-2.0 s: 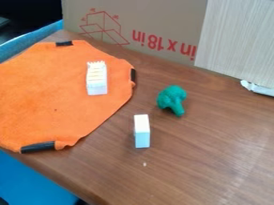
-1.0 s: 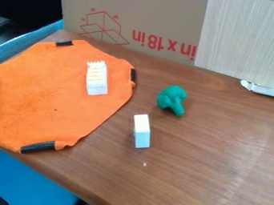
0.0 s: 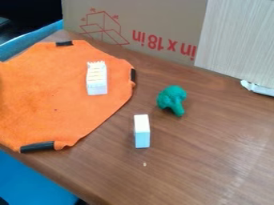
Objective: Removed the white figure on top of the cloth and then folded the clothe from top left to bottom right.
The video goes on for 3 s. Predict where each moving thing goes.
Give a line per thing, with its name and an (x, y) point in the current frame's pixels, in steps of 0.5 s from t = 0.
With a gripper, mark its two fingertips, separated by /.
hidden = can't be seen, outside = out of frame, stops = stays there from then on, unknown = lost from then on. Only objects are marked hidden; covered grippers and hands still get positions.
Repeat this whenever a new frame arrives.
orange cloth with black tape: (54, 93) (56, 91) (57, 90) (66, 92) (76, 93) (83, 93) (88, 90)
black robot gripper: outside outside outside (26, 60)/(31, 60) (68, 55)/(78, 54) (95, 58)/(103, 58) (112, 65)/(121, 64)

